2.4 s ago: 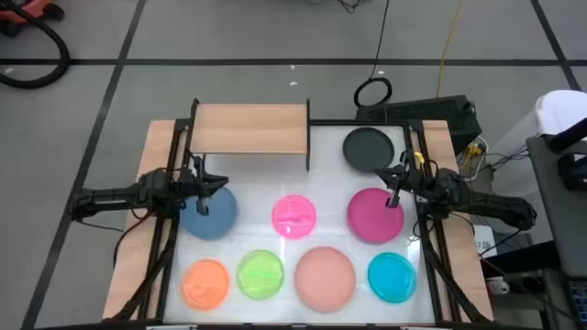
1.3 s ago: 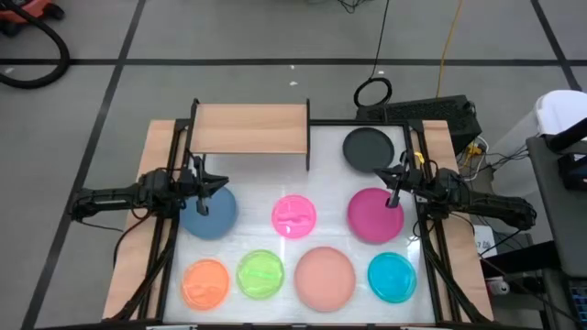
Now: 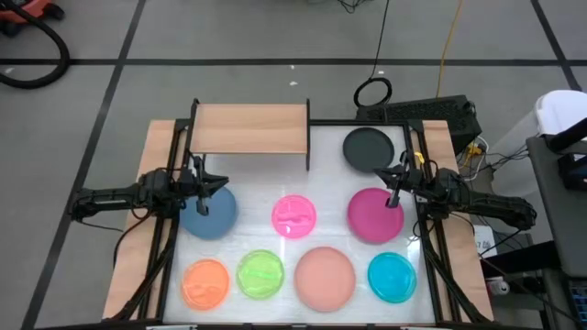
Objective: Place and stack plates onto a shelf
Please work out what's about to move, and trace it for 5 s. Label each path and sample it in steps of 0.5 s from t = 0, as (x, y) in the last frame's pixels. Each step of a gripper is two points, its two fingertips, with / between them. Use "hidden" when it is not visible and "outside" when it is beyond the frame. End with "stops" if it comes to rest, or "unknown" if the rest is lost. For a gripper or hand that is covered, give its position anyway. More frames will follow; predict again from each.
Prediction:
black plate: (368, 149) (368, 149) (368, 149) (368, 149) (368, 149) (368, 149) (368, 149) (368, 149) (368, 149) (367, 146) (364, 129)
robot's right gripper: (372, 171)/(372, 171) (372, 171)/(372, 171) (372, 171)/(372, 171) (372, 170)/(372, 170) (386, 152)/(386, 152) (395, 140)/(395, 140) (368, 140)/(373, 135) (352, 154)/(358, 145) (347, 165)/(352, 157) (351, 164)/(356, 157) (356, 162)/(357, 162)

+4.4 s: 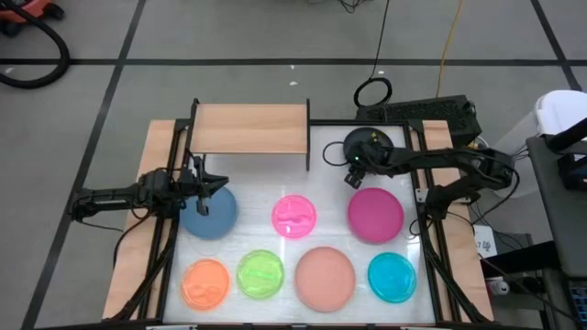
black plate: (368, 149) (365, 132) (361, 115) (316, 91) (279, 115) (271, 124) (277, 126) stops
robot's left gripper: (228, 179)/(229, 181) (228, 179)/(229, 181) (228, 179)/(229, 181) (228, 179)/(229, 181) (228, 179)/(229, 181) (228, 179)/(229, 181) (228, 179)/(229, 181) (229, 179)/(229, 182) (229, 179)/(229, 182) (220, 171)/(220, 173) (248, 203)/(248, 205)
robot's right gripper: (350, 164)/(355, 157) (355, 163)/(357, 160) (347, 136)/(347, 135) (305, 123)/(305, 123) (271, 147)/(271, 147) (269, 149)/(269, 149) (268, 149)/(269, 145) (284, 164)/(285, 159) (323, 196)/(324, 190) (339, 189)/(340, 184) (342, 182)/(343, 176)

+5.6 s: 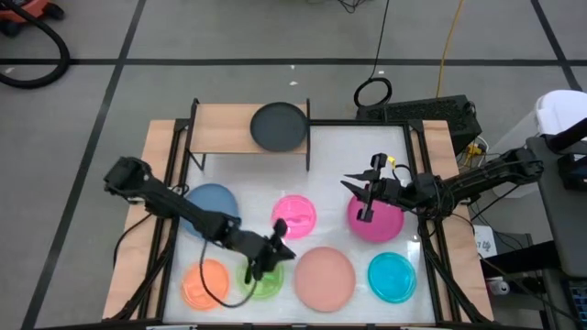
large peach plate: (325, 279) (325, 279) (325, 279) (325, 279) (325, 279) (325, 279) (325, 279) (319, 285) (319, 277) (303, 209) (286, 139)
robot's left gripper: (296, 256)/(295, 258) (299, 265)/(297, 267) (303, 256)/(299, 265) (299, 258)/(299, 269) (296, 248)/(300, 256) (300, 252)/(304, 261) (301, 255)/(305, 262) (305, 259)/(305, 260) (313, 249)/(313, 250) (284, 180)/(285, 181) (260, 106)/(261, 106)
robot's right gripper: (341, 181)/(343, 175) (341, 180)/(343, 175) (342, 180)/(343, 175) (342, 179)/(343, 174) (343, 179)/(344, 174) (342, 180)/(343, 174) (342, 178)/(343, 173) (342, 178)/(343, 173) (344, 176)/(345, 171) (354, 168)/(356, 163) (354, 162)/(356, 157)

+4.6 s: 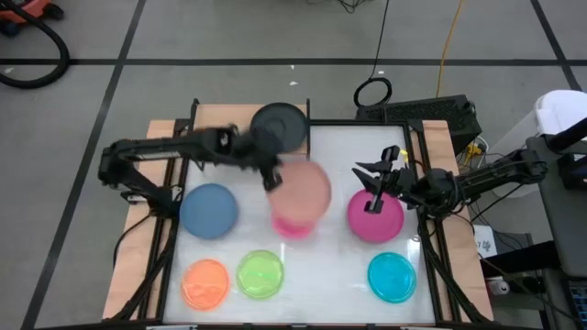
large peach plate: (299, 192) (282, 126) (279, 116) (278, 120) (277, 126) stops
robot's left gripper: (282, 157)/(283, 158) (258, 102)/(258, 102) (254, 104)/(255, 104) (258, 105)/(259, 105) (255, 106)/(256, 107) (251, 105)/(252, 106) (229, 105)/(231, 107) (229, 151)/(230, 153) (229, 165)/(230, 167) (237, 159)/(238, 161) (251, 144)/(252, 146)
robot's right gripper: (354, 168)/(355, 163) (352, 161)/(355, 157) (351, 151)/(354, 147) stops

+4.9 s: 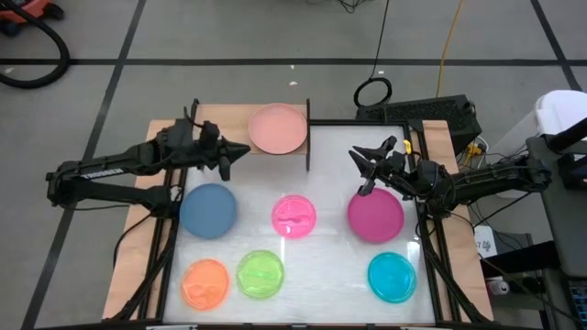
slate blue plate: (208, 211) (208, 211) (208, 211) (208, 211) (208, 211) (208, 211) (207, 209) (215, 210) (241, 208) (257, 187) (260, 173)
robot's left gripper: (250, 146)/(251, 147) (238, 155)/(238, 156) (210, 171)/(211, 173) (221, 211)/(223, 213) (222, 224)/(223, 227) (225, 223)/(230, 233) (218, 222)/(225, 230) (225, 228)/(226, 229) (252, 232)/(253, 232) (264, 209)/(265, 210) (266, 193)/(267, 194)

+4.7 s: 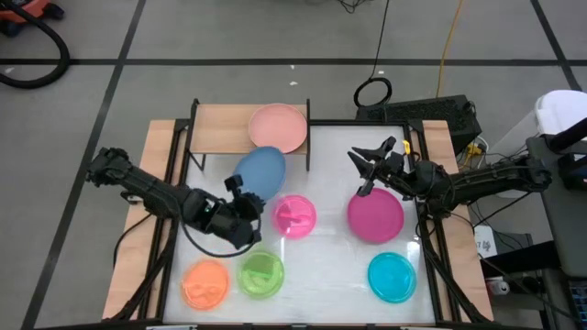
slate blue plate: (259, 176) (260, 171) (262, 166) (264, 162) (259, 166) (234, 192) (230, 200) (227, 209) (225, 214) stops
robot's left gripper: (266, 200)/(266, 201) (266, 193)/(267, 194) (266, 193)/(267, 194) (275, 186)/(275, 187) (263, 193)/(263, 193) (243, 218)/(243, 219) (233, 231)/(234, 232) (232, 231)/(237, 242) (251, 208)/(257, 221) (259, 203)/(266, 217) (256, 211)/(258, 226)
robot's right gripper: (349, 151)/(351, 147) (349, 151)/(351, 147) (349, 151)/(351, 147) (349, 151)/(351, 147) (345, 156)/(347, 151) (335, 173)/(337, 168) (339, 200)/(340, 195) (343, 222)/(343, 208) (355, 230)/(357, 218) (355, 234)/(358, 222) (361, 231)/(365, 220)

